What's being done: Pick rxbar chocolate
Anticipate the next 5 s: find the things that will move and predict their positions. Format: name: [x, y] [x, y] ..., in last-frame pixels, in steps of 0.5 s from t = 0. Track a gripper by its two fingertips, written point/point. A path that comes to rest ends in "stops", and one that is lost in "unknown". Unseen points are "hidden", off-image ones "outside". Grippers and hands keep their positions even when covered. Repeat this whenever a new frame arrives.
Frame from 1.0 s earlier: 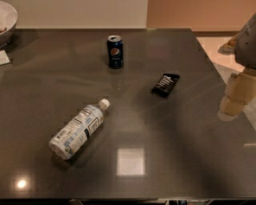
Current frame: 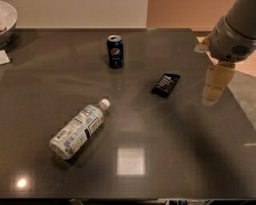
black chocolate RXBAR: [166, 85] [166, 85] [166, 85] [166, 85] [166, 85] [166, 85] [166, 85] [161, 82] [159, 81] stops
robot gripper: [196, 49]/[208, 103] [181, 51]/[201, 99] [167, 54]/[194, 94] [155, 57]/[187, 91] [148, 62]/[183, 91] [146, 67]/[180, 91] [149, 75]/[175, 90] [153, 76]/[169, 86] [154, 76]/[167, 85] stops

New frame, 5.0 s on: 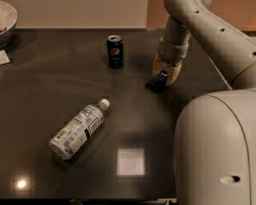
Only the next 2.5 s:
robot gripper: [154, 76]/[167, 85] [154, 76]/[167, 85] [154, 76]/[167, 85] [154, 76]/[167, 85] [156, 76]/[169, 84] [159, 75]/[171, 84]

